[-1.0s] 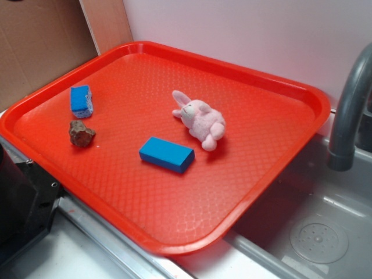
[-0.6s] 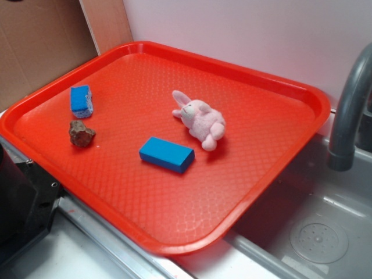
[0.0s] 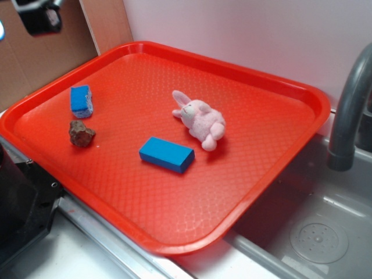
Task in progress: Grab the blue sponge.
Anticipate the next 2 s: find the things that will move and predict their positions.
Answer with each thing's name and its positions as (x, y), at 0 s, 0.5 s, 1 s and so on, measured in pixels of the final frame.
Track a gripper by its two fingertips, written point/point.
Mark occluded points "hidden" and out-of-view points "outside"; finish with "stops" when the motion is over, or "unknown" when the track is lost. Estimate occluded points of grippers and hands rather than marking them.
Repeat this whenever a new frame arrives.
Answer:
blue sponge: (81, 102) (81, 102) (81, 102) (84, 100) (81, 91)
robot's right gripper: (4, 39)/(51, 32) (35, 88)/(78, 74) (36, 86)/(78, 72) (72, 108)/(109, 98) (79, 103)/(106, 97)

